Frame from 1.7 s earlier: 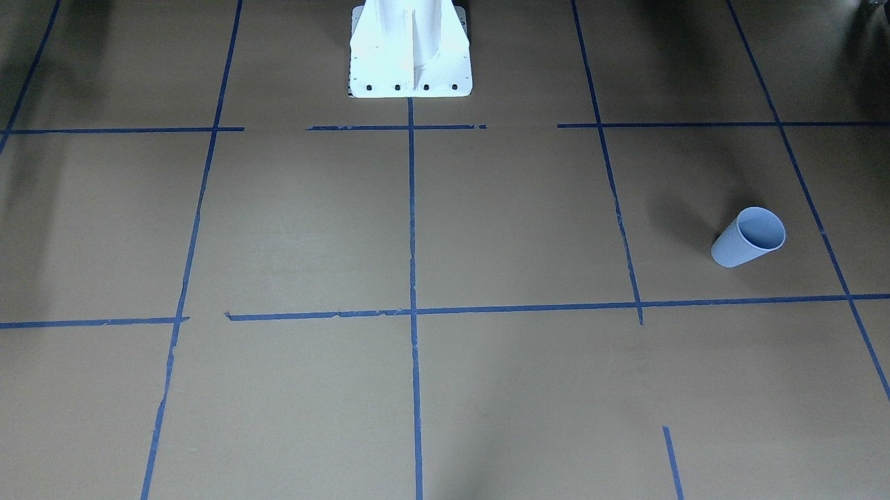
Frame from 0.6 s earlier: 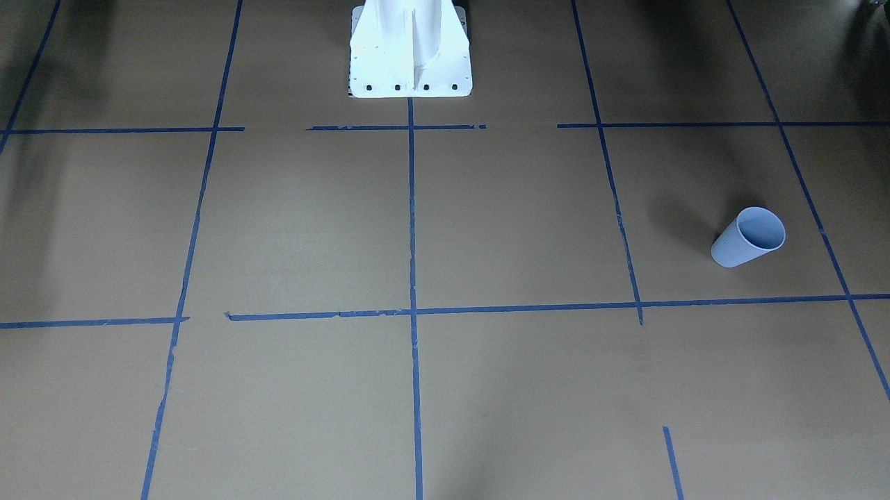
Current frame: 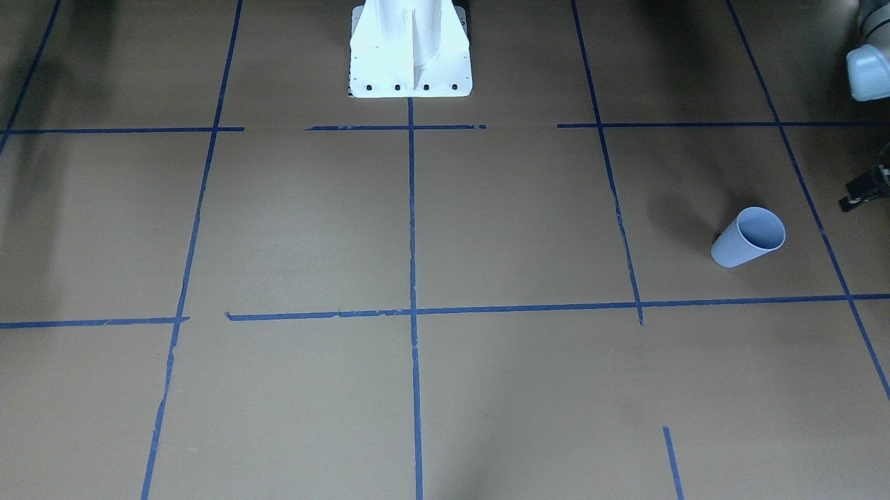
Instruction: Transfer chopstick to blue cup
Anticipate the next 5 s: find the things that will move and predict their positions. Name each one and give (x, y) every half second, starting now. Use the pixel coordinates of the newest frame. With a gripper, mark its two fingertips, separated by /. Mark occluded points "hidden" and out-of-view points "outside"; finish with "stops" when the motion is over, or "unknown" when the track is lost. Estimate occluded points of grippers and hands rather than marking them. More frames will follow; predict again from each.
blue cup: (748, 237) (747, 237) (744, 236) (670, 242) (548, 242) (440, 221) (407, 216) stops
robot's left gripper: outside/(844, 207) (813, 218)/(767, 220) (768, 219)/(732, 221) (707, 243)/(704, 243) (534, 231)/(532, 231) (432, 207)/(430, 207) (427, 208)/(423, 208) (449, 203)/(418, 205) (520, 215)/(471, 222) (532, 220)/(483, 227) (536, 220)/(487, 228)

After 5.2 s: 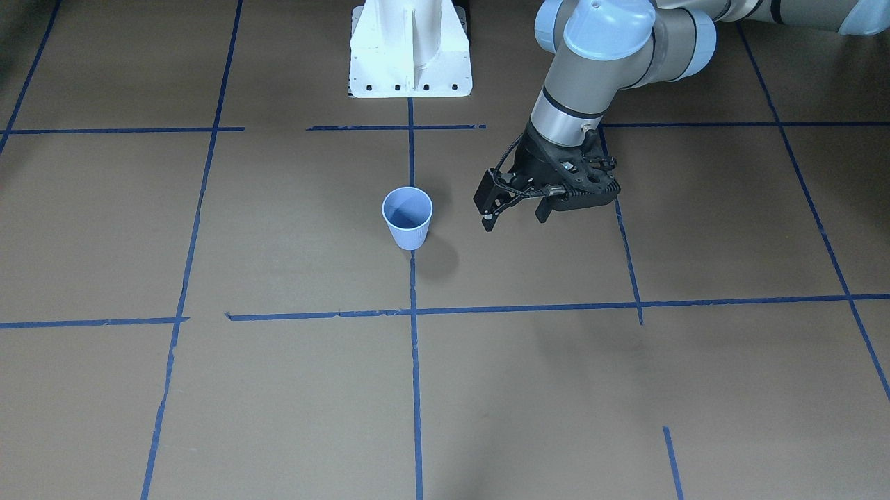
pink chopstick: hidden hidden hidden hidden hidden hidden hidden hidden hidden (135, 187) (229, 178)
robot's left gripper: (536, 220)/(487, 228) (537, 221)/(487, 228) (537, 221)/(488, 229) (536, 220)/(487, 228) (536, 220)/(487, 228) (536, 219)/(487, 227) (535, 219)/(486, 227) (536, 219)/(487, 227) (538, 221)/(489, 228) (544, 224)/(495, 232) (554, 231)/(505, 239)
robot's right gripper: outside outside outside outside outside outside outside outside outside (50, 185)/(44, 189) (305, 148)/(300, 151)

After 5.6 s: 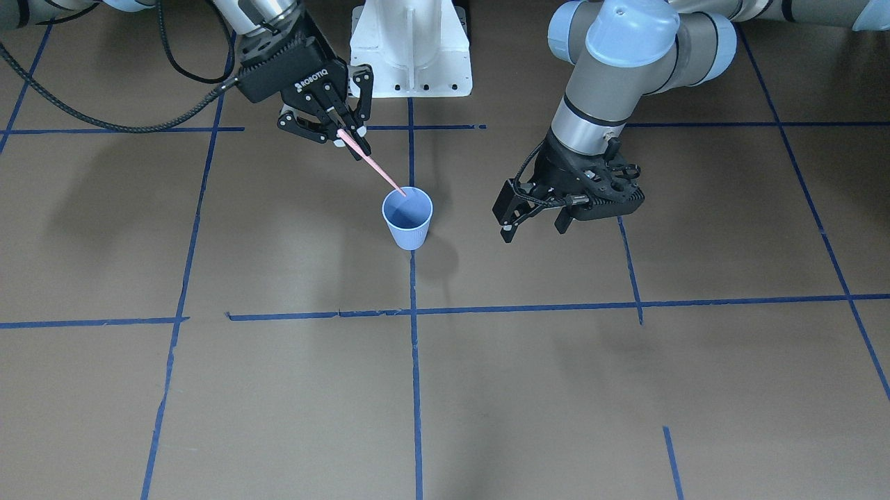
pink chopstick: (371, 162) (376, 185) (381, 207) (384, 218) stops
robot's left gripper: (555, 231)/(506, 239) (557, 232)/(508, 241) (558, 233)/(509, 242) (562, 235)/(513, 243) (638, 250)/(587, 255) (801, 252)/(744, 249) outside outside outside outside outside
robot's right gripper: (364, 154)/(359, 156) (372, 175)/(367, 177) (390, 183)/(367, 192) (396, 159)/(341, 182) (234, 202)/(168, 221) outside outside outside outside outside outside

